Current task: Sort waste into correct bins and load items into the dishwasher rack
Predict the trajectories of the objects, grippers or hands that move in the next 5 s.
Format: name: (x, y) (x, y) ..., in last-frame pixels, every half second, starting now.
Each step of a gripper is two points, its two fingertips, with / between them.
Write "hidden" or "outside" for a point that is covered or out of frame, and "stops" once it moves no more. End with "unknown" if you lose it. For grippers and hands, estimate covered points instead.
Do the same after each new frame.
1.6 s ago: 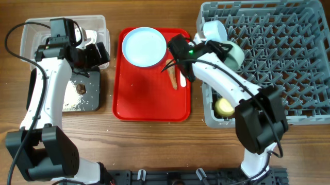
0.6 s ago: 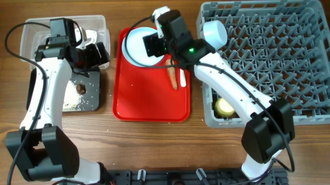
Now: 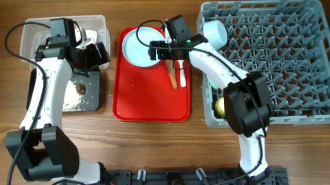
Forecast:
light blue plate: (144, 47) (143, 49) (143, 51) (162, 48) (211, 37) (259, 27) (261, 34) (251, 45) stops
robot's right gripper: (149, 52)/(170, 52) (159, 51)/(170, 54) (164, 53)/(165, 53) (165, 53)/(165, 53) outside (284, 11)/(285, 10) (262, 21)/(263, 21) (242, 29)/(267, 14) (179, 38)/(196, 33) (175, 60)/(186, 59) (175, 55)/(184, 54)

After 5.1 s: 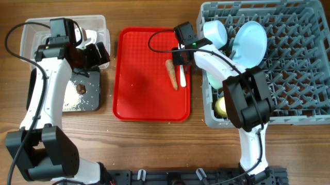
white plastic spoon: (181, 69) (182, 70) (183, 70) (236, 72) (249, 85) (253, 97) (256, 104) stops
orange carrot: (171, 74) (171, 74) (171, 74) (171, 74) (171, 74) (171, 74) (171, 74) (170, 74) (168, 74) (163, 73) (148, 68)
robot's left gripper: (86, 65)/(109, 56) (86, 65)/(109, 56) (86, 65)/(109, 56) (86, 65)/(109, 56) (86, 65)/(109, 56) (86, 65)/(109, 56) (98, 54)/(119, 46) (160, 67)/(182, 69) (166, 67)/(170, 68) (156, 67)/(164, 68) (157, 67)/(161, 67)
robot's right gripper: (176, 57)/(185, 56) (178, 56)/(185, 56) (181, 57)/(182, 57) (238, 42)/(239, 42) (271, 80)/(271, 81) (272, 71)/(278, 96) (270, 49)/(294, 69) (266, 59)/(291, 77) stops

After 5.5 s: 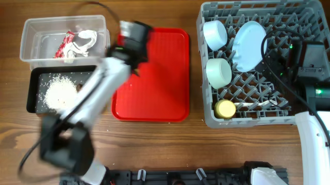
orange carrot: (131, 62) (57, 84) (62, 89) (64, 91) stops
robot's left gripper: (128, 50)/(132, 49) (51, 87)/(53, 83) (58, 97)/(63, 85) (58, 87)/(64, 60) (59, 86)/(65, 60) (59, 86)/(65, 60) (59, 86)/(65, 60) (59, 86)/(65, 60) (70, 62)/(84, 43) (81, 95)/(102, 88) (88, 99)/(114, 98)
robot's right gripper: (265, 60)/(290, 79) (265, 60)/(290, 79) (266, 58)/(291, 77) (249, 66)/(280, 71) (248, 90)/(282, 88) (236, 88)/(265, 82) (228, 97)/(256, 91) stops

